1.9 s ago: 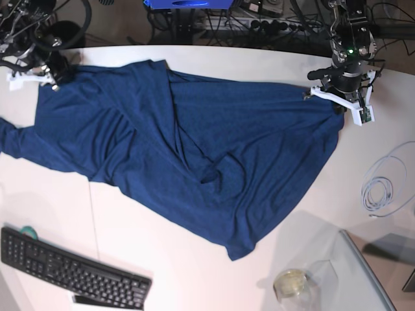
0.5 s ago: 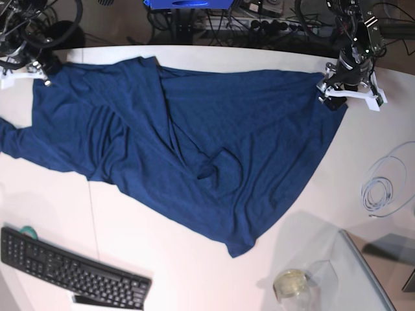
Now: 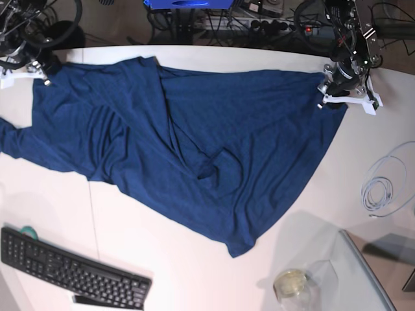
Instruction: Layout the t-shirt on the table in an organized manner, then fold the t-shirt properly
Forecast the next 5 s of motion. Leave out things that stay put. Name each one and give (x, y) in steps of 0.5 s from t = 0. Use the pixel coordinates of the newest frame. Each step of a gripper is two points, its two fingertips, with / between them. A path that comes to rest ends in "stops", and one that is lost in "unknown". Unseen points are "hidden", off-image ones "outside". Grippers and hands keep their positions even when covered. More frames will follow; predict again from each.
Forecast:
blue long-sleeved t-shirt: (187, 139) (187, 139) (187, 139) (187, 139) (192, 132) (198, 124) stops
robot's left gripper: (338, 95)/(329, 105) (334, 106)/(327, 113) (334, 103)/(328, 112) (331, 105)/(326, 111) (345, 100)/(344, 100) (355, 80)/(355, 80) (361, 70)/(360, 73) (349, 85)/(347, 89) (326, 97)/(323, 102) (328, 89)/(319, 102) (339, 94)/(338, 94)

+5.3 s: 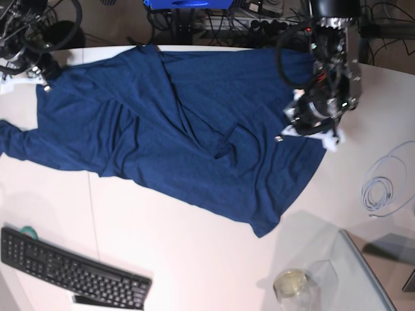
blue long-sleeved t-shirt: (199, 122) (182, 144) (176, 174) (173, 173) (173, 173) (173, 173) (174, 172) (175, 171) (178, 167) (180, 164) (180, 164)
robot's left gripper: (288, 122)/(288, 122) (255, 150)/(255, 151) (248, 174)/(248, 174) (307, 142)/(306, 142) (313, 121)/(297, 131) (323, 123)/(314, 131) (320, 121)/(319, 122) (318, 122)/(318, 122) (333, 104)/(333, 105) (330, 95)/(326, 100) (329, 73)/(318, 89)
robot's right gripper: (51, 79)/(51, 78) (40, 113)/(40, 113) (32, 129)/(32, 129) (34, 121)/(34, 121) (35, 118)/(34, 117) (35, 118)/(34, 117) (39, 118)/(39, 117) stops

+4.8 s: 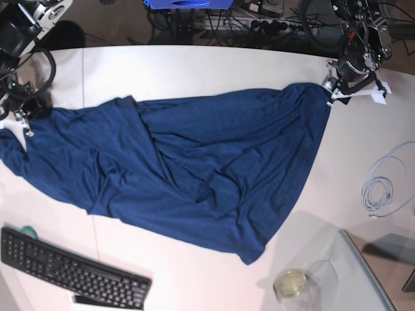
blue long-sleeved t-shirt: (180, 164) (180, 164) (178, 161) (174, 181) (157, 213) (132, 267) (124, 265) (156, 182) (163, 167) (165, 164) (166, 162)
robot's left gripper: (339, 81)/(329, 96) (324, 89)/(317, 101) (325, 120)/(324, 121) (356, 187)/(355, 188) (345, 253)/(344, 254) outside (330, 290)/(329, 290) (326, 146)/(325, 146) (334, 116)/(333, 117) (331, 116)/(330, 116) (354, 95)/(344, 102)
robot's right gripper: (42, 116)/(42, 116) (42, 116)/(42, 115) (37, 108)/(37, 107) outside outside outside outside (12, 128)/(11, 127) (23, 90)/(23, 90) (24, 89)/(21, 87) (8, 103)/outside

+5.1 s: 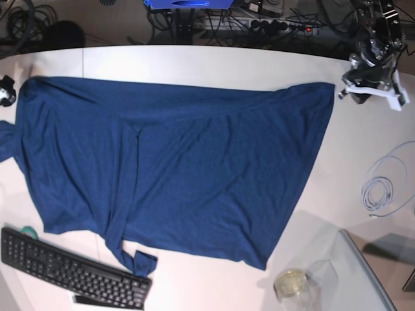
robot's left gripper: (367, 92)/(356, 100) (387, 82)/(381, 87) (383, 82)/(383, 82) (383, 80)/(383, 80) (383, 80)/(383, 80) (381, 75)/(381, 75) (378, 71)/(378, 71) stops
robot's right gripper: (8, 108)/outside (47, 170)/(35, 164) (81, 188)/(68, 184) (80, 175)/(76, 174) (80, 175)/(76, 174) (73, 169)/(63, 167) (80, 169)/(69, 168) (84, 166)/(62, 163) (75, 181)/(52, 177) (115, 174)/(94, 175) (118, 179)/(98, 180)

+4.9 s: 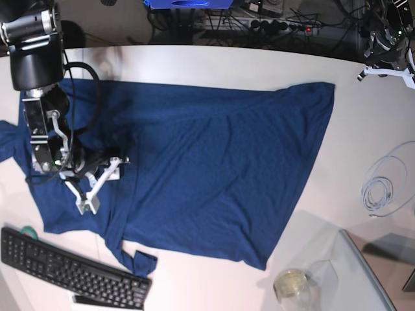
robot's left gripper: (379, 72)/(379, 72) (379, 72)/(379, 72) (379, 72)/(379, 72) (379, 72)/(379, 72) (379, 72)/(379, 72) (379, 72)/(379, 72) (379, 72)/(379, 72) (380, 72)/(380, 72) (375, 91)/(375, 91) (324, 122)/(324, 122) (345, 129)/(345, 129)
robot's right gripper: (120, 177)/(100, 178) (117, 176)/(97, 176) (116, 171)/(96, 171) (119, 171)/(112, 170) (124, 173)/(123, 173) (138, 123)/(137, 123) (137, 111)/(137, 111) (136, 121)/(131, 122) (27, 123)/(21, 119) (20, 109)/(20, 109) (44, 146)/(29, 144)

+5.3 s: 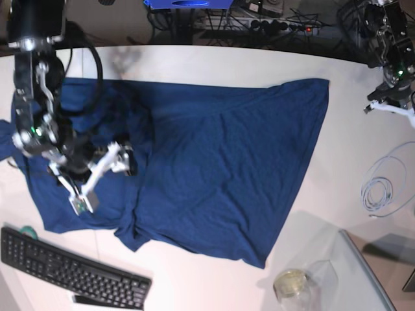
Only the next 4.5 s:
robot's left gripper: (393, 108)/(393, 108) (403, 90)/(403, 90) (402, 90)/(402, 90) (401, 88)/(401, 88) (404, 92)/(404, 92) (404, 92)/(404, 92) (378, 112)/(378, 112) (304, 155)/(304, 155) (288, 153)/(288, 153) (291, 155)/(291, 155)
robot's right gripper: (131, 175)/(96, 182) (136, 184)/(106, 182) (146, 172)/(127, 170) (155, 148)/(154, 149) (232, 84)/(232, 85) (207, 67)/(207, 68) (162, 113)/(141, 121) (54, 107)/(53, 106) (31, 83)/(30, 83) (17, 106)/(16, 105)

